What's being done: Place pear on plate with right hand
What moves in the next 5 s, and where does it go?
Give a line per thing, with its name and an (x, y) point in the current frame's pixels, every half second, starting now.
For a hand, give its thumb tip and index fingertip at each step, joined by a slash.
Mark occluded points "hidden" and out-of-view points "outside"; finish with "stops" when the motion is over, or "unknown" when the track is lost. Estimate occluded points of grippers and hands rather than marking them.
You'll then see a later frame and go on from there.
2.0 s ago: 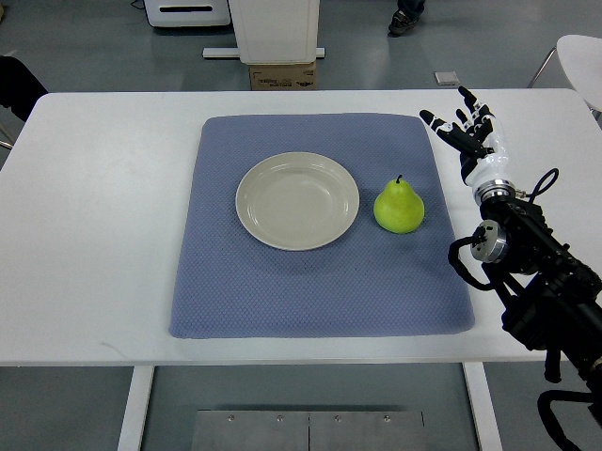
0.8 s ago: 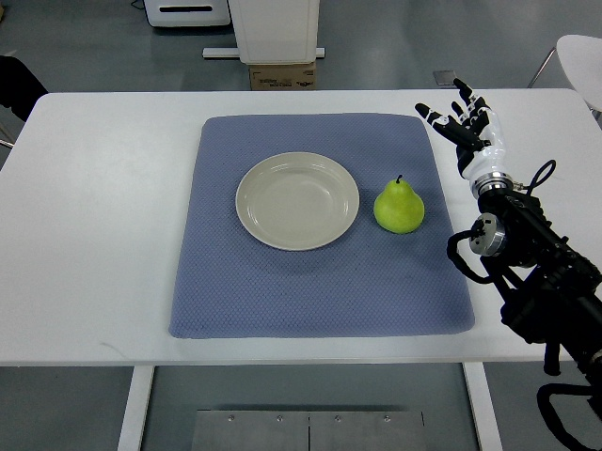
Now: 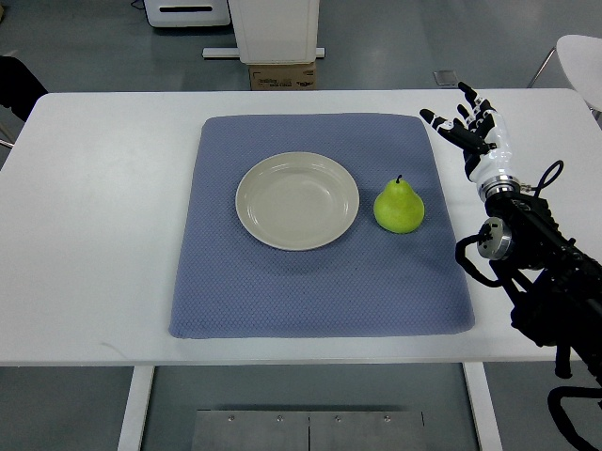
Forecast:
green pear: (399, 207) (399, 207) (399, 207) (399, 207) (397, 206) (395, 206) (393, 206) (398, 194) (397, 174) (372, 142) (325, 133)
black and white robot hand: (421, 111)/(460, 84) (432, 113)/(469, 84) (426, 130)/(460, 90) (410, 163)/(438, 111) (392, 189)/(416, 132) (377, 205)/(397, 147) (362, 221)/(379, 162) (369, 214)/(388, 159) (368, 193)/(384, 144) (342, 162)/(357, 112) (297, 156)/(309, 102)

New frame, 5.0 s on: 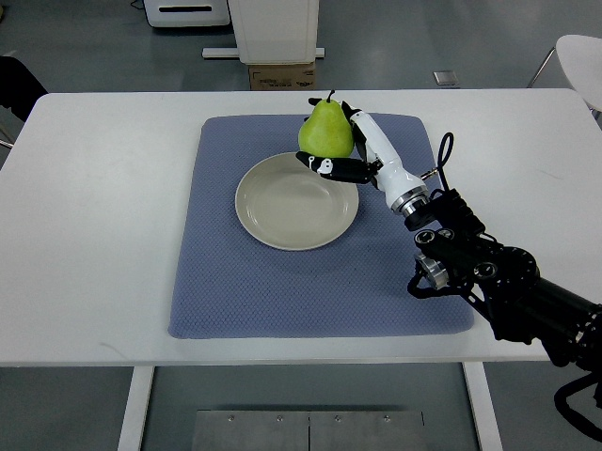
green pear: (325, 132) (325, 176) (322, 186) (322, 200) (322, 215) (318, 218) (316, 219) (324, 214) (324, 203) stops
beige plate: (297, 201) (297, 201) (297, 201) (297, 201) (297, 201) (297, 201) (299, 199) (309, 190) (314, 184) stops
black and white robot hand: (297, 154)/(309, 101) (298, 198)/(308, 147) (294, 208)/(303, 158) (293, 216)/(301, 159) (293, 223)/(300, 160) (286, 225)/(294, 161) (290, 227)/(298, 161) (339, 222)/(351, 161) (370, 195)/(389, 140) (374, 160)/(406, 111) (386, 158)/(422, 119)

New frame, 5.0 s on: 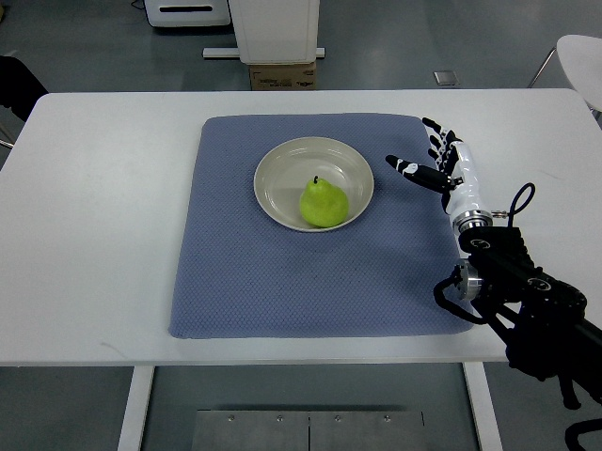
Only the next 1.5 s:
black and white robot hand: (387, 158)/(423, 119) (417, 147)/(464, 107) (409, 147)/(450, 107) (405, 145)/(439, 106)

